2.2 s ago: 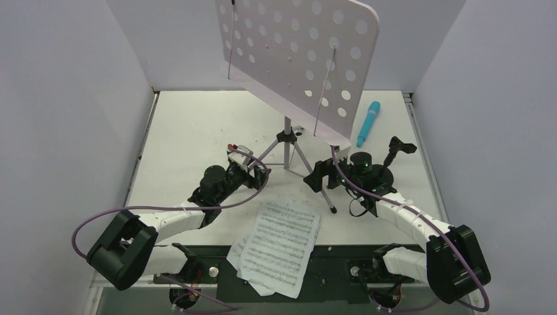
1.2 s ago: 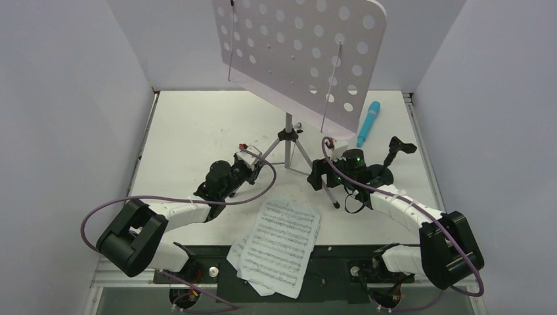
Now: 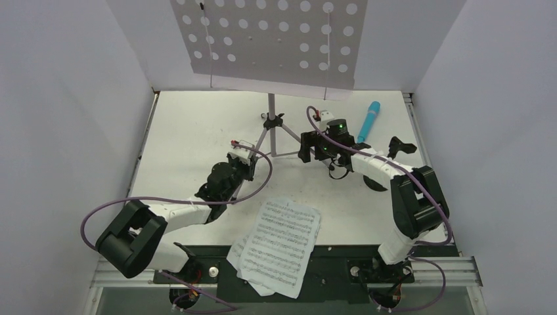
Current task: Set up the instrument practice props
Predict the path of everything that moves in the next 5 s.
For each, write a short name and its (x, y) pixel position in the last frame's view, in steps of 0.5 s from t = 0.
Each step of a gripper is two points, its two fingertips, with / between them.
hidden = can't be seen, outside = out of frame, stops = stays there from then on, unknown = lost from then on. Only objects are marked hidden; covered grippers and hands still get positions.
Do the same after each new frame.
robot's left gripper: (253, 155)/(257, 156) (257, 151)/(261, 152) (259, 148)/(263, 149) (252, 140)/(273, 148) (238, 141)/(263, 151) (230, 168)/(254, 177) (233, 186)/(254, 192) (241, 203)/(259, 202) (248, 206)/(264, 201) (249, 196)/(262, 194) (240, 191)/(253, 193)
robot's right gripper: (300, 154)/(320, 149) (301, 145)/(321, 141) (303, 142)/(324, 139) (313, 140)/(336, 138) (330, 159)/(354, 158) (333, 179)/(356, 179) (322, 196)/(342, 197) (312, 208)/(329, 209) (309, 214)/(319, 214) (311, 213)/(313, 213) (310, 202)/(311, 202)

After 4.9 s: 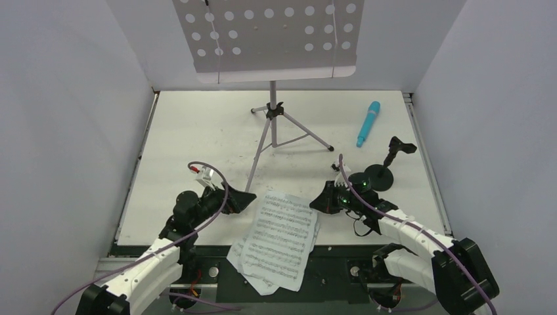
sheet music page: (279, 241) (279, 233) (279, 231) (279, 225) (278, 216) (276, 211) (275, 214) (271, 213) (270, 206) (270, 202) (271, 199)
sheet music page: (273, 246) (275, 245) (276, 245) (277, 241) (280, 235) stops
robot's left gripper: (242, 194)/(255, 194) (239, 188)/(252, 194) (240, 186)/(252, 193) (241, 184)/(253, 190) (250, 195)/(259, 201) (259, 200)/(262, 205) (263, 203)/(263, 204) (259, 199)/(260, 199) (256, 195)/(257, 196) (256, 192)/(256, 192) (255, 190)/(256, 191)
robot's right gripper: (310, 205)/(311, 204) (308, 200)/(309, 199) (308, 197)/(309, 196) (308, 193)/(309, 192) (307, 189)/(308, 188) (306, 188)/(307, 186) (305, 186)/(306, 185) (304, 190)/(310, 181) (300, 202)/(310, 189) (295, 201)/(299, 189) (286, 202)/(287, 198)

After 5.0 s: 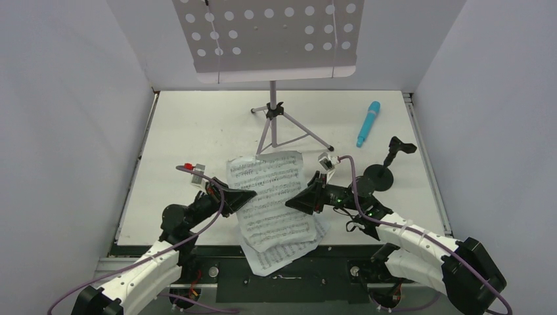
sheet music page: (271, 199) (273, 195) (273, 192) (274, 190) (272, 191) (271, 191) (268, 187) (265, 168) (265, 139) (263, 95) (259, 53)
robot's left gripper: (255, 190)/(255, 191) (251, 188)/(255, 194) (258, 196)/(261, 201) (262, 196)/(263, 199) (262, 197)/(262, 198) (261, 197)/(261, 198) (260, 194)/(260, 195) (257, 176)/(258, 177) (259, 151)/(259, 152) (256, 109)/(256, 110) (252, 67)/(253, 68)
robot's right gripper: (286, 202)/(287, 198) (289, 194)/(290, 192) (289, 190)/(289, 189) (288, 190)/(288, 189) (287, 191)/(287, 189) (286, 189)/(292, 181) (286, 183)/(300, 169) (288, 162)/(305, 146) (298, 134)/(322, 116) (307, 107)/(338, 92) (312, 91)/(346, 76)

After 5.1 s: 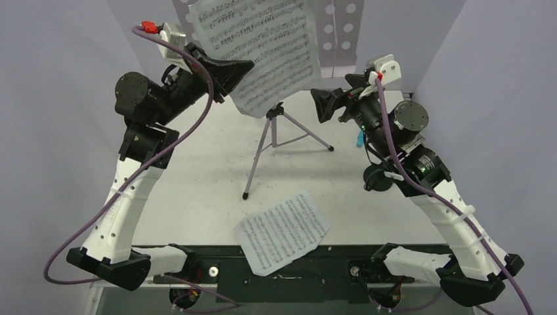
sheet music page: (259, 48) (259, 34) (259, 32) (260, 31) (260, 31) (260, 30) (263, 27) (268, 24) (274, 23) (285, 20) (290, 24)
robot's left gripper: (252, 60)/(252, 61) (249, 38)/(250, 39) (249, 34)/(250, 34) (250, 34)/(251, 34) (251, 34)/(251, 34) (250, 33)/(251, 34) (250, 29)/(251, 29) (254, 27)/(255, 27) (257, 25)/(258, 25) (272, 19)/(272, 20) (277, 20)/(282, 25)
robot's right gripper: (312, 89)/(345, 74) (325, 69)/(356, 58) (322, 57)/(350, 46) (326, 41)/(342, 35) (328, 36)/(336, 34) (331, 35)/(334, 34) (333, 38)/(335, 37) (330, 41)/(333, 40) (328, 45)/(331, 43) stops

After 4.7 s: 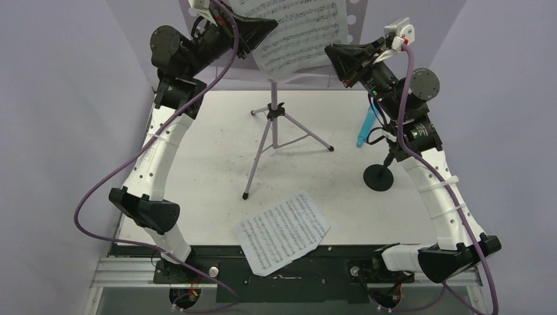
sheet music page: (289, 19) (290, 28) (280, 33) (289, 24) (296, 31) (293, 34) (287, 26) (305, 29) (309, 32) stops
robot's left gripper: (275, 20)/(276, 21) (276, 19)/(283, 28) (264, 30)/(268, 33) (275, 22)/(275, 23) (287, 20)/(291, 27) (270, 33)/(281, 42) (271, 31)/(272, 32) (288, 23)/(290, 26) (280, 18)/(295, 34) (266, 40)/(283, 54) (272, 59)/(283, 66)
robot's right gripper: (327, 47)/(329, 45) (327, 47)/(329, 45) (327, 47)/(329, 45) (327, 47)/(329, 45) (326, 47)/(329, 45) (326, 47)/(328, 46) (326, 47)/(328, 46) (326, 47)/(328, 46) (322, 51)/(329, 47) (322, 64)/(339, 53) (350, 59)/(372, 53)

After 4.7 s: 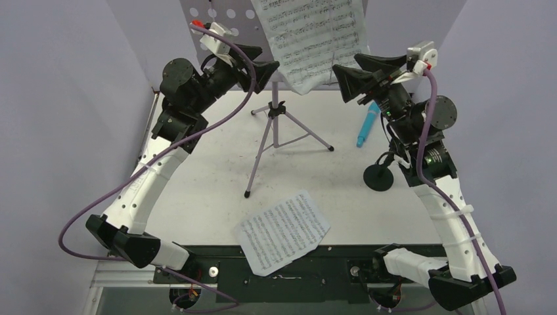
sheet music page: (311, 32) (311, 32) (311, 32) (312, 32) (314, 29) (315, 22) stops
robot's left gripper: (263, 49)/(278, 61) (275, 64)/(284, 70) (281, 68)/(288, 72) (281, 68)/(287, 72) (282, 65)/(283, 65) (275, 50)/(276, 51) (265, 50)/(277, 58) (232, 80)/(253, 95) (235, 157)/(255, 165) (227, 206)/(247, 200) (223, 223)/(241, 209)
robot's right gripper: (336, 64)/(356, 54) (354, 60)/(376, 57) (353, 65)/(374, 64) (353, 65)/(374, 64) (353, 65)/(374, 64) (352, 65)/(373, 63) (351, 66)/(372, 64) (354, 81)/(376, 79) (331, 147)/(351, 145) (320, 197)/(338, 199) (317, 217)/(334, 219)

